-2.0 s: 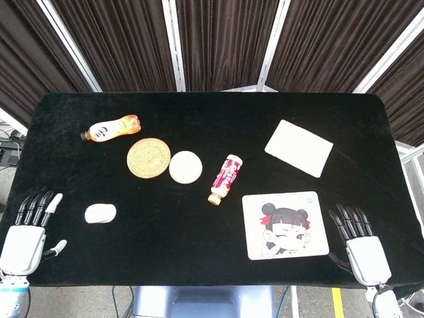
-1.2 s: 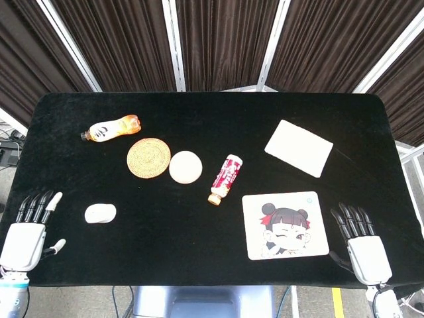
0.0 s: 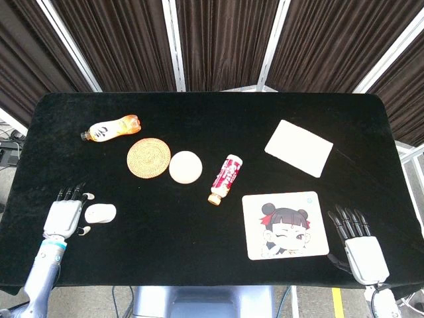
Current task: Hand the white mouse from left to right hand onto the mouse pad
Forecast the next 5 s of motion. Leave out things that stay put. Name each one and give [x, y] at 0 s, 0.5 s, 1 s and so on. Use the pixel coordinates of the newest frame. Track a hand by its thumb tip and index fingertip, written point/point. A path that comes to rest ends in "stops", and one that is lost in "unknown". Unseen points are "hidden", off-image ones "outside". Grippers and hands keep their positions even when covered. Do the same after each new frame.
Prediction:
white computer mouse: [100, 213] [100, 213] [105, 209] [128, 202] [169, 201] [193, 214] [208, 223] stops
left robot hand: [89, 228]/[93, 197] [95, 226]/[99, 199] [99, 221]/[103, 198] [119, 213]/[128, 189] [156, 209]/[173, 188] [182, 219]/[201, 202] [199, 227]/[218, 213] [191, 221]/[216, 200] [140, 217]/[160, 182] [83, 234]/[91, 191] [60, 245]/[61, 199]
right robot hand: [328, 254]/[328, 212] [327, 256]/[328, 213] [327, 256]/[328, 213] [329, 254]/[330, 211] [332, 251]/[335, 208] [334, 250]/[337, 206] [334, 250]/[337, 206] [333, 250]/[336, 207] [332, 251]/[333, 208] [323, 251]/[323, 209] [291, 250]/[285, 210]

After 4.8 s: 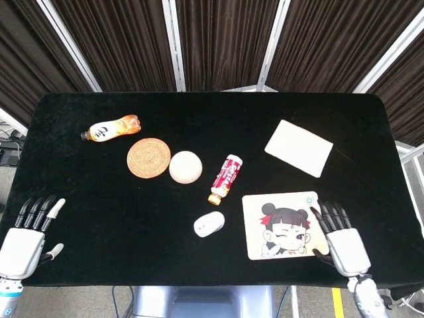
white computer mouse: [209, 224] [209, 224] [209, 224] [209, 224] [209, 224] [209, 224] [210, 227] [225, 220] [251, 221] [272, 223] [274, 227]
left robot hand: [62, 245]/[64, 200] [58, 244]/[57, 198] [55, 243]/[53, 197] [51, 242]/[47, 196] [45, 242]/[38, 195] [45, 242]/[38, 195] [46, 243]/[39, 195] [47, 243]/[41, 196] [50, 244]/[45, 197] [53, 244]/[49, 197] [54, 244]/[50, 198]
right robot hand: [313, 250]/[311, 207] [257, 250]/[247, 215] [220, 247]/[207, 217] [216, 243]/[203, 214] [214, 241]/[201, 213] [213, 239]/[201, 212] [213, 240]/[202, 214] [229, 233]/[217, 206] [253, 233]/[246, 205] [272, 233]/[270, 206] [274, 239]/[272, 211]

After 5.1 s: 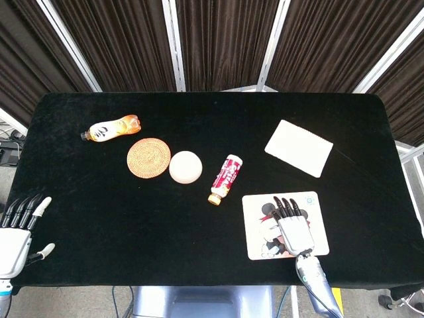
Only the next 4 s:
white computer mouse: [274, 228] [274, 228] [271, 226] [269, 221] [272, 212] [279, 205] [286, 204] [285, 209] [285, 209]
left robot hand: [54, 244]/[50, 198] [54, 244]/[50, 198] [56, 246]/[53, 199] [58, 247]/[56, 200] [60, 247]/[59, 200] [62, 246]/[62, 199] [63, 246]/[64, 199] [64, 245]/[65, 199] [62, 244]/[60, 198]
right robot hand: [274, 240]/[272, 212] [267, 244]/[270, 208] [262, 239]/[258, 206] [261, 234]/[253, 200] [266, 226]/[257, 190] [267, 214]/[264, 180] [274, 209]/[272, 172] [270, 215]/[266, 176] [309, 231]/[309, 193]

